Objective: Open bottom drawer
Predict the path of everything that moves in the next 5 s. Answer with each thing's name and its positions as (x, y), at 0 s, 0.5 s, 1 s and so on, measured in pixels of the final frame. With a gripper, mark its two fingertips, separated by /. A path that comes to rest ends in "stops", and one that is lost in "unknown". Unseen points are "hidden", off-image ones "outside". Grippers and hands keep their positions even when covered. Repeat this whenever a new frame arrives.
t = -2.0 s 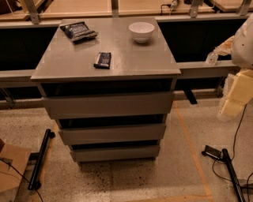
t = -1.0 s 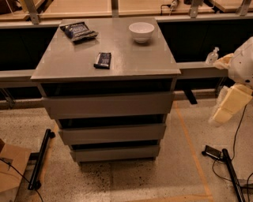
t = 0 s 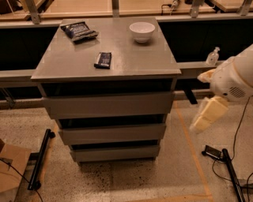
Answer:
robot gripper: (198, 78)/(194, 130) (178, 97)/(171, 143) (159, 117)/(148, 157) (158, 122)/(146, 160) (151, 130)/(140, 165) (144, 139)/(134, 170) (140, 148)/(131, 176) (141, 149)/(132, 177) (144, 149)/(135, 177) (147, 146)/(140, 174) (147, 142)/(141, 170)

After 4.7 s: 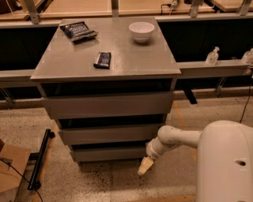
gray bottom drawer: (115, 152) (115, 152) (115, 152) (115, 152) (115, 152) (115, 152) (115, 152) (115, 153) (115, 154) (115, 156) (115, 157)
robot gripper: (147, 144)/(140, 173) (147, 141)/(141, 168) (144, 142)/(138, 169) (143, 145)/(137, 171) (143, 144)/(137, 170) (144, 143)/(137, 168) (145, 143)/(135, 166) (145, 142)/(133, 164) (142, 145)/(134, 160) (138, 149)/(135, 156) (137, 151)/(134, 159)

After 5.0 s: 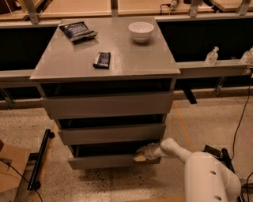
gray bottom drawer: (115, 157) (115, 157) (115, 157) (115, 157) (115, 161) (115, 165) (115, 166) (115, 169) (116, 171) (116, 173) (116, 174)
robot gripper: (137, 151)/(134, 159) (137, 151)/(134, 158) (139, 150)/(133, 162) (142, 148)/(132, 168) (143, 151)/(132, 173) (143, 157)/(133, 177) (144, 163)/(134, 183) (143, 168)/(134, 187) (147, 171)/(136, 191) (152, 175)/(139, 197) (157, 176)/(144, 198)

